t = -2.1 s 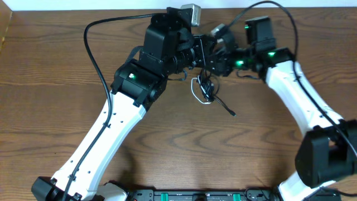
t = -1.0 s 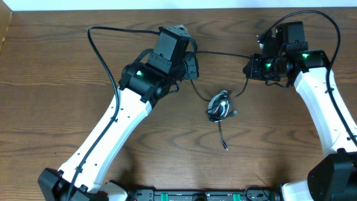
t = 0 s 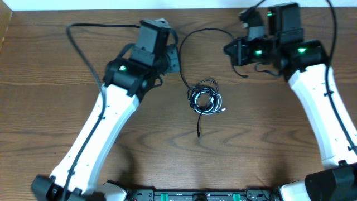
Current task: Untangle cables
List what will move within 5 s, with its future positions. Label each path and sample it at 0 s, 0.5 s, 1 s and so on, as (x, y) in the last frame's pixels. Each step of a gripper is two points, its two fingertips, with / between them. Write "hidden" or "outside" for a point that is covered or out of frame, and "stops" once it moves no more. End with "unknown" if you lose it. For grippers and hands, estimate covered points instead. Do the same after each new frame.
black cable: (205, 84) (195, 87) (186, 96) (178, 103) (176, 103) (176, 103) (176, 102) (180, 100) (187, 99) (190, 100) (194, 102)
white cable: (207, 102) (207, 102) (207, 103) (207, 103) (207, 103) (207, 103) (206, 102) (201, 95) (199, 93) (200, 94) (204, 95)
robot's left gripper: (166, 54)/(176, 53) (137, 42)/(152, 38) (113, 36)/(126, 30) (115, 45)/(128, 39) (135, 58)/(147, 53) (172, 71)/(184, 69) (178, 76)/(190, 74) (183, 77)/(195, 76) (186, 78)/(198, 76) (190, 81)/(203, 79) (193, 83)/(200, 82)
robot's right gripper: (224, 49)/(224, 49) (189, 63)/(189, 63) (156, 100)/(156, 100) (149, 113)/(154, 108) (185, 91)/(197, 89) (199, 95)/(212, 95) (206, 98)/(209, 98) (204, 92)/(204, 92) (201, 73)/(201, 73) (201, 73)/(201, 73) (207, 64)/(207, 64)

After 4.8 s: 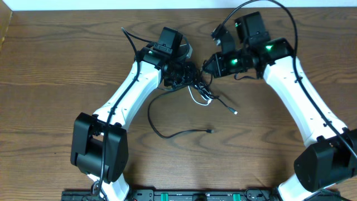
black cable: (191, 100) (200, 103) (202, 109) (201, 98) (199, 94) (199, 92) (199, 92) (203, 90) (217, 79) (202, 80) (202, 81)
white cable: (201, 94) (209, 97) (205, 95) (201, 78) (206, 74) (208, 71) (206, 71) (205, 72) (204, 75) (189, 78) (186, 79)
robot's left gripper: (191, 81)/(200, 80) (197, 83)/(198, 83) (197, 83)/(198, 83) (199, 66)/(200, 66) (199, 60)/(200, 60) (199, 60)/(199, 61) (199, 60)/(199, 61) (192, 64)/(193, 64) (189, 66)/(190, 67) stops
robot's right gripper: (205, 67)/(205, 67) (210, 60)/(210, 60) (252, 26)/(252, 26) (233, 48)/(246, 47) (217, 53)/(228, 47) (206, 58)/(211, 54) (207, 54)/(209, 52) (214, 48)/(214, 48) (310, 24)/(310, 24) (296, 34)/(310, 32) (225, 62)/(238, 48)

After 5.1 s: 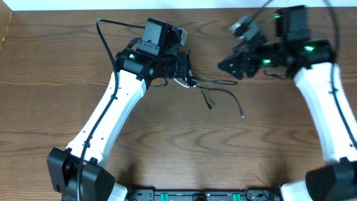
black cable: (202, 82) (202, 82) (207, 76) (214, 69) (228, 64) (235, 74) (234, 89) (234, 94) (236, 94) (235, 92) (231, 87)
white cable: (186, 79) (185, 79) (187, 78) (189, 77) (194, 76) (186, 80) (180, 81) (181, 83) (186, 87) (189, 85) (189, 79)
robot's right gripper: (217, 66)/(229, 53) (200, 81)/(206, 70) (201, 77)/(202, 75) (218, 48)/(218, 48) (301, 19)/(301, 19) (339, 33)/(339, 34) (294, 41)/(308, 44) (242, 55)/(255, 51) (223, 63)/(235, 57) (213, 74)/(222, 65) (204, 75)/(212, 67)

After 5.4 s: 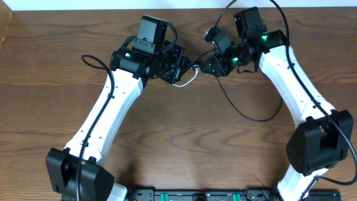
black cable: (229, 84) (227, 82) (217, 76) (210, 68) (214, 63) (224, 62) (215, 67) (209, 68) (205, 67) (199, 69) (190, 79)
white cable: (189, 74) (184, 76) (174, 71) (173, 60) (180, 56) (200, 54) (179, 68) (173, 73) (173, 75) (171, 77) (163, 84)
robot's left gripper: (192, 64)/(192, 63) (197, 64)/(197, 63) (208, 57)/(208, 56) (212, 47)/(212, 47) (228, 51)/(228, 51) (216, 36)/(217, 36) (195, 45)/(195, 44) (189, 42)/(189, 41) (191, 43)/(191, 42) (175, 49)/(176, 48) (158, 57)/(159, 57)
robot's right gripper: (201, 68)/(208, 62) (194, 69)/(200, 62) (192, 61)/(197, 56) (193, 53)/(195, 51) (191, 52)/(194, 51) (213, 49)/(217, 49) (210, 51)/(215, 49) (199, 58)/(202, 52) (180, 61)/(183, 56) (187, 51)/(187, 51) (204, 46)/(204, 46)

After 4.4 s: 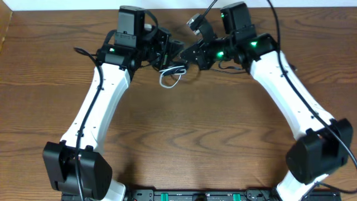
black cable: (201, 67) (190, 78) (191, 82) (198, 79) (195, 79) (179, 75) (163, 72) (152, 69) (149, 68) (146, 64) (144, 84)
white cable: (172, 75) (163, 85) (163, 81) (167, 79) (165, 79) (155, 81) (146, 83) (138, 84) (133, 83) (137, 69) (131, 99)
robot's left gripper: (180, 45)/(181, 44) (158, 58)/(160, 56) (164, 51)/(164, 50) (170, 45)/(171, 44) (169, 43)/(169, 42) (168, 41)/(168, 40) (153, 50)/(153, 49) (137, 62)/(137, 61) (137, 56)/(137, 55) (129, 37)/(129, 36) (123, 37)/(123, 36)
robot's right gripper: (183, 55)/(183, 55) (203, 43)/(203, 43) (195, 63)/(203, 56) (185, 75)/(187, 65) (182, 76)/(178, 66) (174, 80)/(171, 74) (171, 70)/(171, 70) (208, 49)/(208, 49) (232, 40)/(231, 38) (194, 58)/(203, 50) (173, 75)/(184, 66)

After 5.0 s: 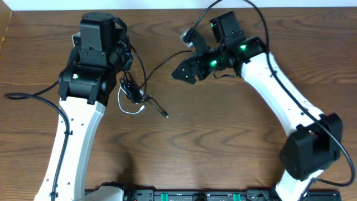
black cable: (144, 84) (142, 89) (141, 95) (144, 88) (145, 84) (147, 86) (159, 85) (170, 84) (187, 91) (200, 96) (200, 96)
white cable: (131, 99) (131, 97) (129, 99) (133, 94) (135, 92) (132, 91) (139, 87) (147, 83) (164, 84) (177, 84) (177, 84)
robot's left gripper: (123, 37)/(123, 36) (106, 63)/(106, 62) (115, 66)/(115, 65) (121, 36)/(122, 35) (115, 30)/(116, 29) (106, 53)/(106, 52) (143, 50)/(144, 50) (218, 74)/(219, 74) (231, 80)/(248, 81) (186, 67)/(210, 66) (163, 72)/(177, 73)
robot's right gripper: (173, 75)/(184, 66) (165, 88)/(175, 79) (161, 91)/(172, 81) (158, 89)/(168, 79) (153, 90)/(161, 80) (161, 92)/(170, 86) (202, 68)/(212, 66) (233, 54)/(245, 55) (263, 43)/(278, 46) (250, 47)/(266, 47) (241, 52)/(259, 50)

